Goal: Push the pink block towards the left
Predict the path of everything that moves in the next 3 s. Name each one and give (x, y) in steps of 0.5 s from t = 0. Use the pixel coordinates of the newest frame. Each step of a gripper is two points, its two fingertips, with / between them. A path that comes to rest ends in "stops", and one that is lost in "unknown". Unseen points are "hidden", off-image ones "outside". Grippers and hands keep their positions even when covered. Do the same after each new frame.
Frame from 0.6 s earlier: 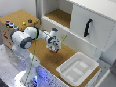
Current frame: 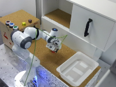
pink block: (53, 51) (53, 51) (53, 51) (53, 51) (53, 51) (52, 51) (50, 50)
gripper: (56, 49)/(51, 47) (58, 49)/(52, 46) (60, 51)/(55, 49) (60, 52)/(56, 50) (57, 50)/(56, 50) (53, 49)/(53, 49) (52, 48)/(52, 48)

